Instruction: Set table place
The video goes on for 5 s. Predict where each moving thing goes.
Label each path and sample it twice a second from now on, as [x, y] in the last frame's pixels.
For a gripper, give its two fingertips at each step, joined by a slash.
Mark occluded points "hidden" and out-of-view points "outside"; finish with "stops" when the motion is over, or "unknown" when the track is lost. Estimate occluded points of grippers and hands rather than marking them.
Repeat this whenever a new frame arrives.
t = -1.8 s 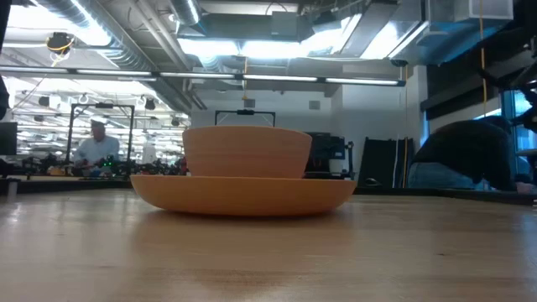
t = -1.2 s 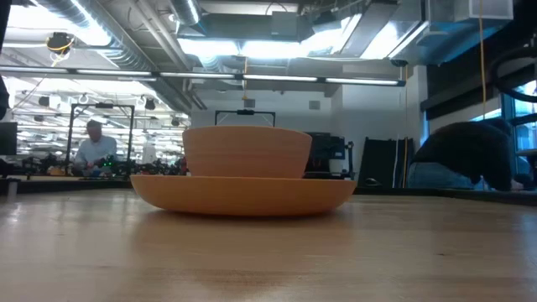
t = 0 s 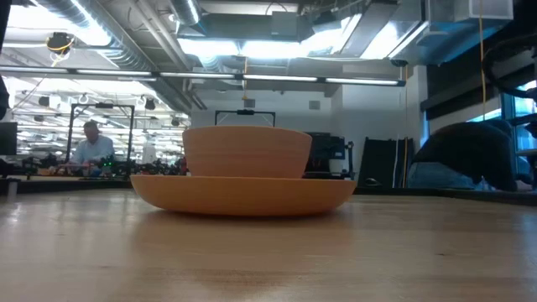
fork with pink handle: hidden hidden hidden [488, 160] [427, 171] [425, 186] [422, 200] [418, 205] [406, 205] [396, 205] [396, 205]
robot's left gripper: outside outside outside outside outside [220, 2]/[223, 0] stops
robot's right gripper: outside outside outside [487, 167]/[491, 166] [408, 171]/[413, 172] [410, 188]/[416, 188] [402, 212]/[409, 212] [391, 212]/[402, 213] [395, 208]/[406, 209] [385, 187]/[395, 188] [398, 180]/[399, 180]

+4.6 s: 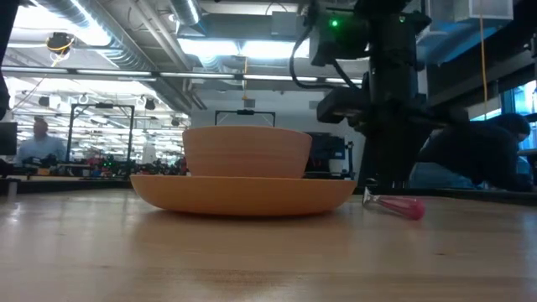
fork with pink handle: [396, 205] [396, 205] [396, 205] [394, 205] [382, 203] [379, 193] [376, 183] [363, 187] [358, 202] stops
peach bowl: [247, 161] [247, 161] [247, 161] [247, 161] [247, 161] [247, 161] [247, 161] [248, 152] [226, 159] stops
robot's right gripper: [389, 184]/[398, 184] [398, 180]/[399, 180] [381, 185]/[381, 185] [366, 193]/[366, 193] [332, 178]/[332, 178] [338, 180]/[338, 180] [345, 182]/[345, 182] [326, 187]/[326, 187] [347, 191]/[347, 191] [348, 190]/[348, 190] [349, 198]/[349, 198]

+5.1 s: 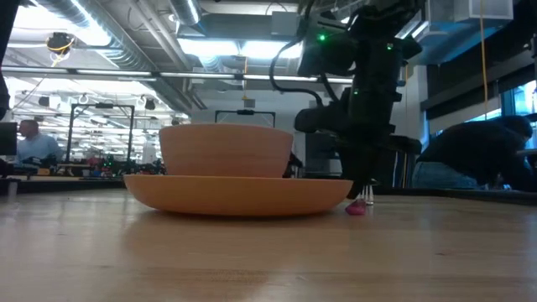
fork with pink handle: [360, 202] [379, 206] [396, 208] [403, 208] stops
robot's left gripper: [219, 3]/[223, 1] [219, 3]/[223, 1] [219, 3]/[223, 1] [219, 3]/[223, 1] [219, 3]/[223, 1] [218, 9]/[223, 6] [193, 77]/[199, 77] [185, 146]/[191, 146] [181, 172]/[187, 171] [189, 171]/[195, 170] [194, 183]/[200, 182]
robot's right gripper: [347, 198]/[347, 198] [358, 202]/[358, 202] [380, 206]/[380, 206] [391, 203]/[391, 203] [388, 195]/[388, 195] [330, 35]/[330, 35] outside outside stops

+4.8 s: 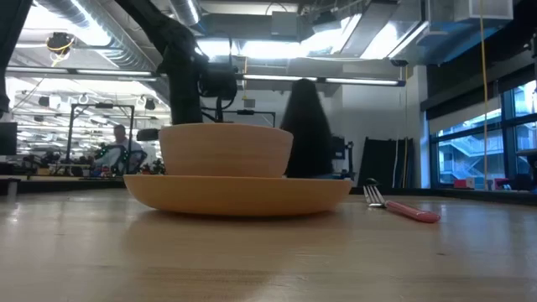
robot's left gripper: [190, 175]/[197, 175] [189, 183]/[196, 183] [180, 183]/[186, 183] [190, 190]/[196, 189] [190, 187]/[196, 187] [160, 174]/[166, 176] [168, 177]/[173, 178] [169, 185]/[174, 186] [165, 187]/[171, 188] [158, 200]/[162, 201] [168, 168]/[170, 169]

